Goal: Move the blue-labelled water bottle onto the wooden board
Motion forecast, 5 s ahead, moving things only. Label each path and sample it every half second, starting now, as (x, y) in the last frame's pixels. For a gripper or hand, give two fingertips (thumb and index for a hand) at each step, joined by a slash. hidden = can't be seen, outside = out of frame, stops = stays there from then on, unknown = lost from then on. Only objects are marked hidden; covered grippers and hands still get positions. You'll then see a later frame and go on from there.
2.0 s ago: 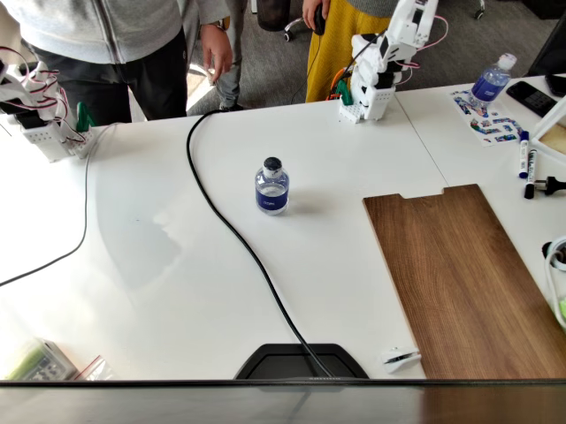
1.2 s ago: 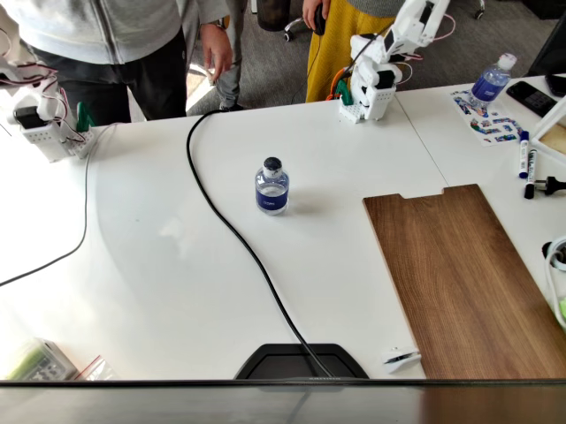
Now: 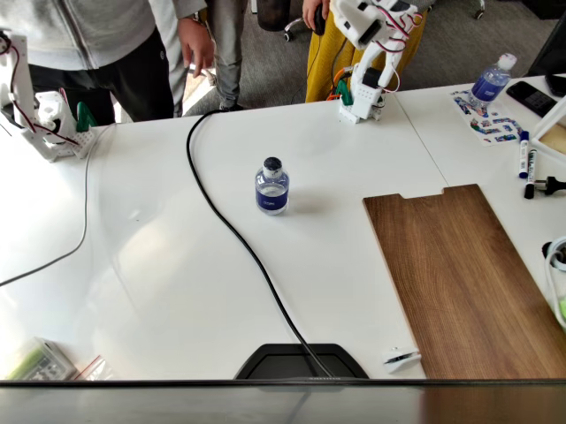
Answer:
white robot gripper: outside (316, 1)/(318, 4) (300, 32)/(303, 37) (290, 73)/(293, 78) (269, 99)/(274, 104) (249, 125)/(254, 129) (263, 128)/(311, 163) (253, 124)/(301, 164) (251, 134)/(297, 172) (251, 154)/(296, 188) (245, 155)/(288, 189)
human hand on the left: (187, 67)/(196, 76) (173, 65)/(181, 79) (160, 66)/(170, 79) (149, 66)/(160, 77) (145, 67)/(155, 79) (140, 68)/(149, 81) (138, 66)/(147, 81) (139, 71)/(148, 85) stops

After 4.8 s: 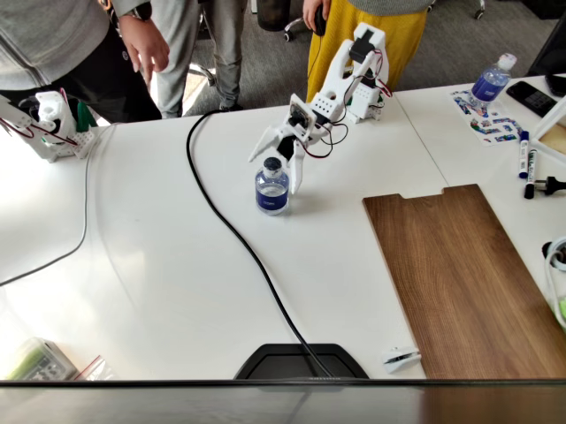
blue-labelled water bottle with dark cap: (272, 188) (271, 187) (271, 190) (271, 193) (268, 193) (267, 193) (261, 195) (258, 197) (256, 198) (255, 198) (265, 194)
white robot gripper: (249, 161)/(293, 194) (238, 148)/(282, 181) (243, 152)/(287, 184) (253, 160)/(290, 190) (256, 161)/(278, 181) (248, 159)/(276, 182) (238, 159)/(268, 185) (237, 165)/(266, 192) (239, 171)/(263, 195) (237, 172)/(250, 187) (245, 164)/(260, 179)

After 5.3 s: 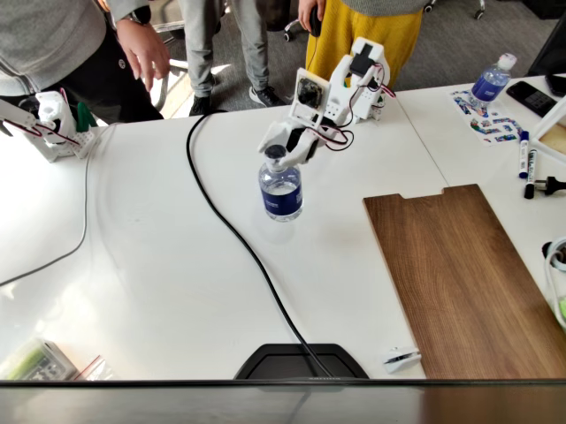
blue-labelled water bottle with dark cap: (280, 185) (364, 178) (447, 165) (476, 162) (472, 167) (464, 175) (455, 184) (444, 196) (428, 217) (422, 224) (421, 224)
white robot gripper: (258, 151)/(277, 165) (357, 130)/(393, 144) (458, 106)/(496, 117) (505, 104)/(532, 115) (505, 120)/(528, 129) (497, 137)/(518, 144) (485, 156)/(504, 160) (471, 176)/(489, 178) (451, 204)/(468, 207) (442, 211)/(465, 216) (448, 184)/(477, 189)
human hand on the left: (137, 78)/(148, 91) (145, 76)/(156, 90) (153, 76)/(165, 90) (156, 76)/(169, 88) (156, 73)/(168, 86) (155, 68)/(167, 82) (153, 63)/(166, 77) (152, 60)/(164, 74) (149, 67)/(160, 80) stops

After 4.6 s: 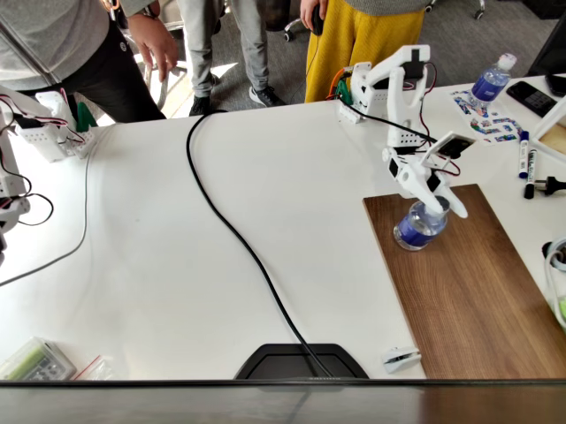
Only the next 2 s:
white robot gripper: (441, 212)/(465, 216) (450, 177)/(480, 182) (459, 141)/(494, 148) (459, 106)/(498, 114) (424, 71)/(461, 81)

